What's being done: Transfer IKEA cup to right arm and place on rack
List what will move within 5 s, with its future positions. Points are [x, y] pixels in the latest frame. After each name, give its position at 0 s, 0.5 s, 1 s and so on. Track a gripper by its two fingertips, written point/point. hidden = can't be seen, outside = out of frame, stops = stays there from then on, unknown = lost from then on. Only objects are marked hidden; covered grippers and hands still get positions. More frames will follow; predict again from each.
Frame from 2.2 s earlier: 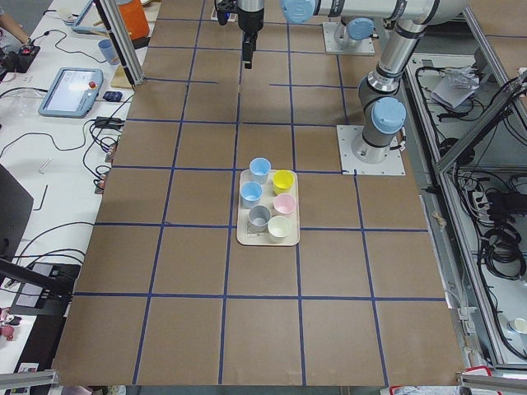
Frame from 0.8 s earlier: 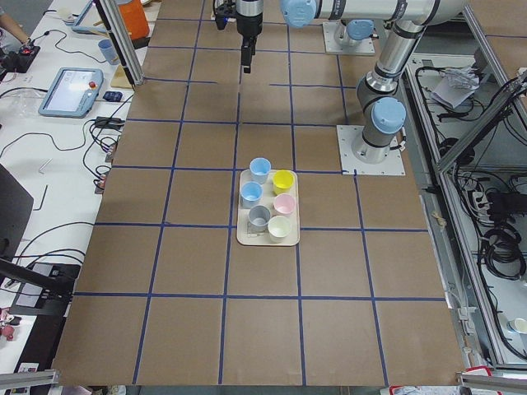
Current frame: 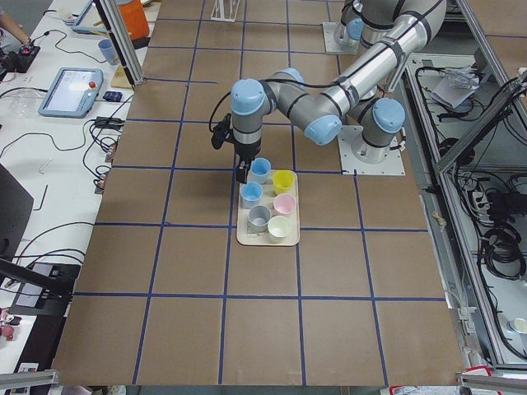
grey cup: [259, 218] [259, 218] [259, 218] [259, 218] [259, 218] [257, 214] hidden hidden hidden [212, 33] hidden
robot's left gripper: [244, 182]/[251, 160] [249, 223]/[257, 201] [248, 237]/[252, 213] [250, 240]/[253, 218] [252, 234]/[253, 227] [253, 227]/[253, 226] [249, 218]/[249, 217] [236, 183]/[236, 182] [214, 119]/[215, 117] [206, 67]/[206, 66] [219, 23]/[219, 22]

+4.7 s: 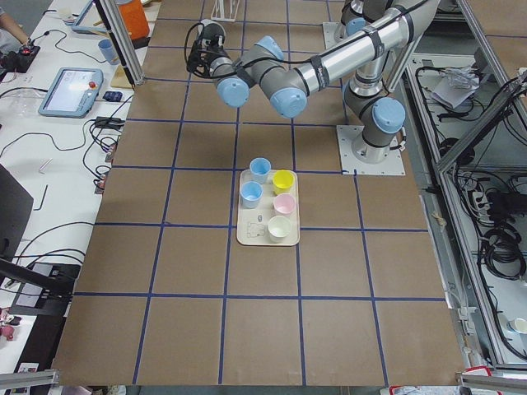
robot's left gripper: [208, 45]/[208, 44] [228, 12]/[228, 11] outside outside outside outside outside [244, 3]/outside [243, 3]/outside [243, 4]/outside [249, 23]/outside

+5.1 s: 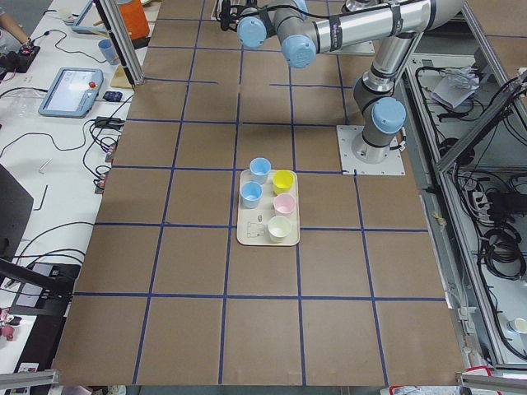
robot's left gripper: [250, 31]/[253, 3] [246, 69]/[250, 46] [241, 78]/[248, 60] [239, 67]/[245, 53] [241, 66]/[247, 52] stops

